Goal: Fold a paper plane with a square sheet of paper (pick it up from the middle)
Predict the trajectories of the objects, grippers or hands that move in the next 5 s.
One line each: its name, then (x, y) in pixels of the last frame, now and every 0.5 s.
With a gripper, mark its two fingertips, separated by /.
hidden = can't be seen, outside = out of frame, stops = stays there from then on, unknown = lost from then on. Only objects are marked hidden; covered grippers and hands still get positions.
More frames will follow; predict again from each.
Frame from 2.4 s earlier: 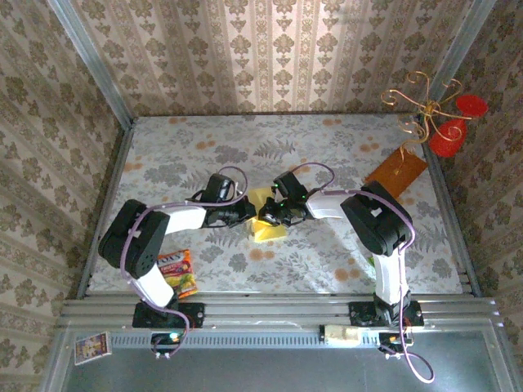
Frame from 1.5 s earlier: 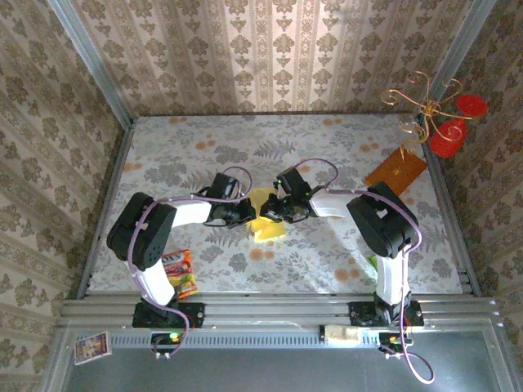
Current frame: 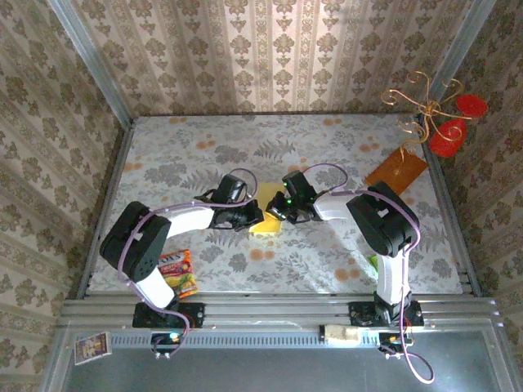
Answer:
robot's left gripper: (263, 220)/(263, 220) (263, 223)/(263, 223) (261, 222)/(261, 222) (261, 223)/(261, 222) (264, 218)/(264, 218) (263, 223)/(263, 223) (261, 224)/(261, 224) (258, 227)/(258, 227) (247, 232)/(247, 232) (258, 223)/(258, 223) (256, 226)/(256, 226)

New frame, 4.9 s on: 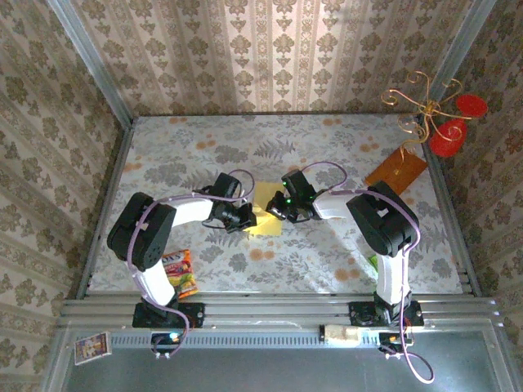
robot's left gripper: (256, 226)/(256, 226) (256, 226)/(256, 226) (256, 226)/(256, 226) (256, 226)/(256, 226) (256, 225)/(256, 225) (257, 225)/(257, 225) (257, 224)/(258, 224) (258, 210)/(262, 208) stops
robot's right gripper: (270, 210)/(270, 211) (269, 201)/(273, 202) (265, 219)/(265, 219) (263, 220)/(263, 220) (267, 216)/(267, 216) (281, 205)/(282, 205) (292, 197)/(292, 198) (288, 196)/(295, 200) (277, 211)/(284, 216) (276, 208)/(281, 213) (274, 205)/(278, 209)

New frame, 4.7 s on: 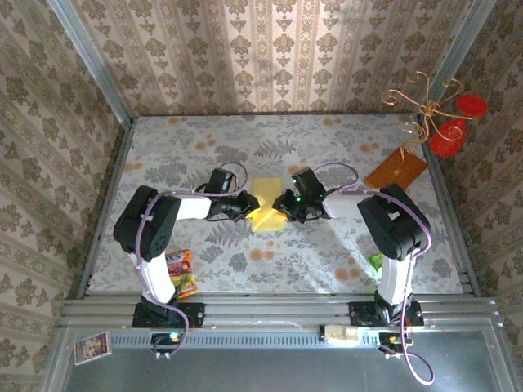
robot's right gripper: (275, 208)/(280, 212) (275, 206)/(279, 209) (274, 205)/(278, 208) (272, 205)/(277, 208) (273, 204)/(278, 208) (274, 204)/(279, 207) (273, 200)/(277, 203) (276, 201)/(281, 205) (274, 200)/(279, 204) (273, 201)/(277, 203) (270, 200)/(273, 202)

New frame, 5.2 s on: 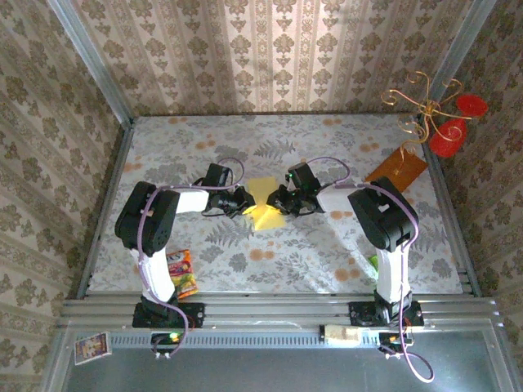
yellow paper sheet: (266, 203) (267, 202) (260, 185) (257, 174) (257, 171) (253, 169) (235, 183) (244, 201) (248, 204) (248, 204) (252, 206)
robot's left gripper: (254, 207)/(255, 206) (244, 204)/(248, 201) (242, 194)/(251, 183) (254, 180)/(255, 174) (254, 178)/(254, 176) (250, 177)/(250, 177) (237, 178)/(237, 178) (239, 195)/(241, 196) (237, 192)/(253, 195) (194, 199)/(220, 190) (195, 199)/(221, 190)
robot's right gripper: (268, 204)/(271, 206) (269, 202)/(270, 203) (262, 178)/(262, 178) (260, 172)/(260, 173) (263, 172)/(264, 174) (282, 172)/(292, 179) (304, 175)/(318, 182) (316, 173)/(331, 181) (319, 174)/(332, 182) (254, 198)/(260, 198) (247, 213)/(253, 213)

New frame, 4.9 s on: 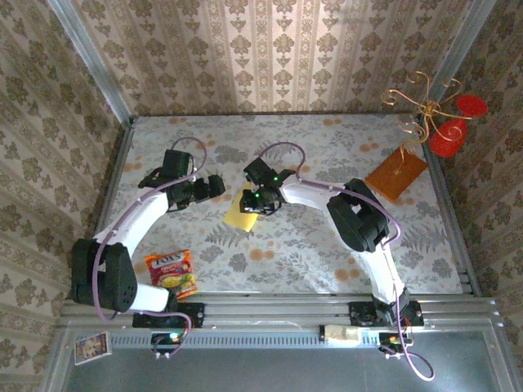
yellow paper sheet: (248, 204) (268, 212) (272, 213) (272, 213) (272, 213) (271, 212) (270, 212) stops
robot's left gripper: (195, 198)/(220, 189) (199, 199)/(223, 190) (225, 208)/(248, 200) (245, 225)/(261, 219) (253, 232)/(262, 228) (257, 230)/(266, 227) (259, 222)/(266, 217) (260, 219)/(263, 216) (260, 217)/(262, 216) (261, 214)/(261, 214) (261, 210)/(261, 210)
robot's right gripper: (245, 209)/(250, 210) (265, 220)/(272, 219) (273, 211)/(282, 211) (277, 214)/(284, 215) (278, 213)/(284, 214) (278, 212)/(284, 214) (278, 212)/(284, 214) (277, 212)/(284, 214) (277, 212)/(284, 213) (279, 205)/(291, 205) (271, 215)/(286, 206)

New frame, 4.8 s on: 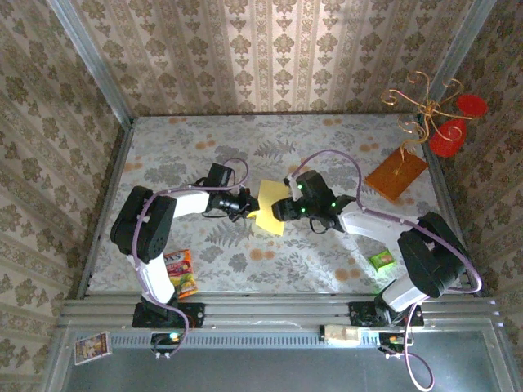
robot's left gripper: (261, 211)/(261, 211) (260, 212)/(260, 211) (260, 211)/(260, 211) (260, 211)/(260, 211) (241, 201)/(245, 196) (254, 197)/(258, 194) (258, 203)/(263, 201) stops
robot's right gripper: (276, 207)/(292, 202) (259, 230)/(270, 216) (262, 226)/(270, 216) (264, 224)/(269, 218) (265, 225)/(266, 224) (261, 231)/(262, 230) (268, 228)/(269, 227) (273, 223)/(274, 222) (278, 218)/(279, 218) stops

